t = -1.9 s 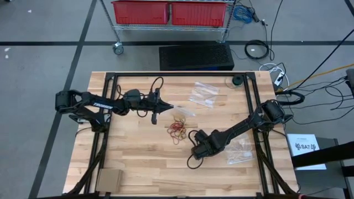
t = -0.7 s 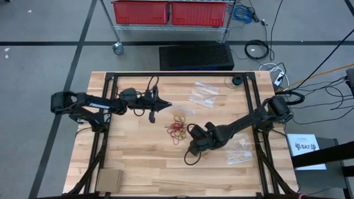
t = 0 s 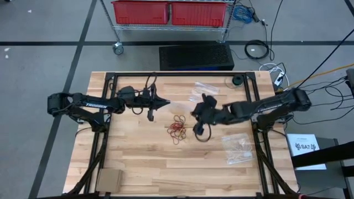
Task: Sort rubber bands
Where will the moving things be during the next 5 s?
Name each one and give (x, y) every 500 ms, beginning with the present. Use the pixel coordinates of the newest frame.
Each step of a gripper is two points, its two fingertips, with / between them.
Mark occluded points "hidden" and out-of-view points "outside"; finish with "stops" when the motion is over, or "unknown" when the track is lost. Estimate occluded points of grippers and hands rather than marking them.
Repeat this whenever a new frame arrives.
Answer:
yellow rubber band: (193, 127) (187, 114) (183, 111) (180, 107) (179, 111) stops
robot's right gripper: (191, 113)/(191, 113) (184, 105)/(184, 105) (180, 105)/(180, 105) (176, 102)/(177, 102) (174, 108)/(174, 105) (174, 104)/(174, 101) (178, 102)/(179, 98) (195, 97)/(196, 93) (197, 108)/(197, 107) (190, 108)/(191, 106) (187, 104)/(187, 104)

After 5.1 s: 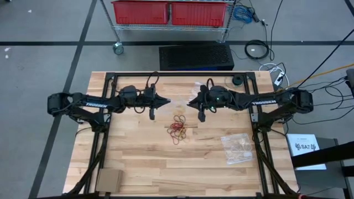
yellow rubber band: (181, 132) (181, 132) (181, 132) (181, 132) (181, 132) (181, 132) (181, 132) (181, 126) (182, 113) (183, 99) (183, 96)
robot's left gripper: (171, 101)/(171, 101) (173, 103)/(173, 103) (176, 103)/(176, 103) (175, 100)/(175, 100) (175, 98)/(175, 98) (171, 93)/(171, 93) (170, 93)/(170, 93) (170, 92)/(170, 92) (170, 93)/(170, 93) (171, 96)/(171, 96) (172, 97)/(172, 97)
robot's right gripper: (187, 104)/(187, 104) (189, 102)/(189, 102) (192, 105)/(192, 105) (195, 108)/(196, 103) (198, 116)/(198, 109) (190, 127)/(190, 120) (187, 129)/(186, 122) (187, 125)/(187, 125) (188, 116)/(188, 116) (186, 95)/(186, 95) (186, 90)/(186, 90)

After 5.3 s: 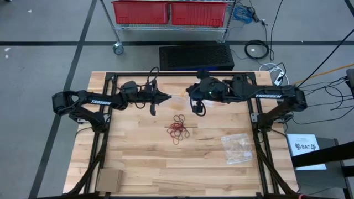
yellow rubber band: (183, 95) (184, 94) (185, 93) (186, 92) (187, 90) (187, 91) (188, 92) (187, 94) (182, 98) (181, 102) (180, 103)
robot's left gripper: (172, 97)/(172, 97) (172, 96)/(172, 96) (172, 95)/(172, 95) (172, 94)/(172, 94) (171, 89)/(171, 89) (172, 91)/(172, 91) (172, 90)/(172, 90) (171, 90)/(171, 90) (173, 95)/(173, 95) stops
robot's right gripper: (186, 90)/(186, 90) (186, 86)/(186, 86) (187, 85)/(187, 85) (187, 80)/(187, 80) (188, 77)/(188, 77) (188, 77)/(188, 77) (188, 79)/(188, 79) (190, 85)/(190, 85) (183, 95)/(183, 95) (181, 100)/(181, 98) (184, 102)/(185, 95)

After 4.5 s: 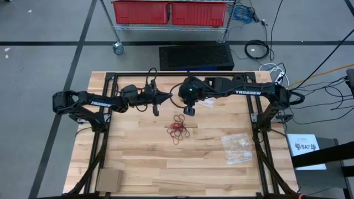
clear plastic zip bag: (182, 101) (182, 101) (181, 100) (178, 99) (170, 99) (161, 100) (160, 103) stops
yellow rubber band: (178, 104) (178, 104) (177, 103) (173, 101) hidden hidden hidden hidden (153, 100) stops
yellow rubber band: (181, 102) (180, 103) (178, 103) (174, 101) hidden hidden hidden hidden (153, 101) stops
robot's left gripper: (173, 95)/(173, 95) (173, 95)/(173, 95) (172, 94)/(172, 94) (169, 91)/(169, 91) (167, 88)/(167, 88) (164, 99)/(164, 99) (166, 112)/(166, 115) (169, 109)/(169, 115) (162, 93)/(163, 94) (165, 90)/(167, 94) (165, 93)/(166, 97)
robot's right gripper: (181, 100)/(181, 98) (184, 102)/(185, 95) (188, 98)/(189, 91) (193, 106)/(193, 105) (190, 112)/(190, 112) (189, 114)/(189, 114) (190, 115)/(190, 115) (187, 115)/(188, 112) (184, 112)/(184, 111) stops

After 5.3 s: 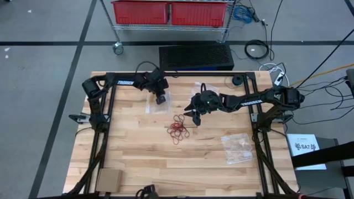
clear plastic zip bag: (158, 103) (163, 96) (166, 95) (169, 95) (172, 96) (174, 96) (175, 96) (176, 96) (176, 96) (179, 97) (181, 99)
yellow rubber band: (153, 98) (156, 96) (160, 97) (164, 98) (168, 100) (170, 101) (171, 101) (172, 101) (172, 101) (174, 101) (176, 103)
yellow rubber band: (153, 99) (156, 97) (160, 98) (164, 99) (168, 101) (171, 102) (172, 102) (172, 102) (172, 102) (174, 102) (177, 103)
robot's left gripper: (164, 94)/(164, 94) (167, 86)/(167, 87) (170, 88)/(170, 88) (172, 89)/(172, 89) (174, 89)/(174, 89) (175, 88)/(175, 88) (175, 88)/(175, 88) (176, 89)/(176, 89) (176, 89)/(176, 89) (175, 87)/(176, 90) (179, 87)/(179, 94)
robot's right gripper: (184, 113)/(185, 110) (181, 103)/(182, 99) (178, 93)/(181, 89) (180, 90)/(182, 86) (180, 88)/(182, 85) (181, 86)/(181, 86) (181, 88)/(181, 87) (181, 88)/(182, 85) (181, 87)/(181, 87) (182, 88)/(182, 88) (182, 92)/(182, 92)

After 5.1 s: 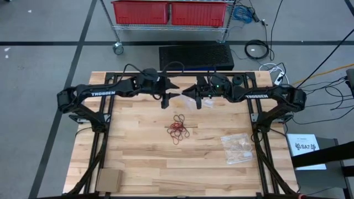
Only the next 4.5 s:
clear plastic zip bag: (182, 99) (181, 99) (180, 98) (177, 96) (178, 91) stops
yellow rubber band: (176, 103) (176, 103) (174, 101) (173, 98) (174, 96) stops
yellow rubber band: (177, 103) (176, 103) (175, 102) (173, 98) (175, 96) stops
robot's left gripper: (179, 88)/(179, 95) (179, 92)/(179, 93) (180, 90)/(180, 90) (179, 85)/(179, 85) (178, 81)/(178, 81) (177, 82)/(177, 82) (178, 83)/(178, 83) (178, 84)/(178, 84) (178, 84)/(178, 84) (175, 81)/(175, 81)
robot's right gripper: (182, 92)/(182, 92) (182, 93)/(182, 92) (182, 93)/(182, 93) (183, 96)/(183, 96) (184, 99)/(184, 99) (188, 92)/(189, 88) (187, 89)/(188, 84) (185, 87)/(185, 85) (185, 88)/(185, 88) (187, 91)/(187, 90)

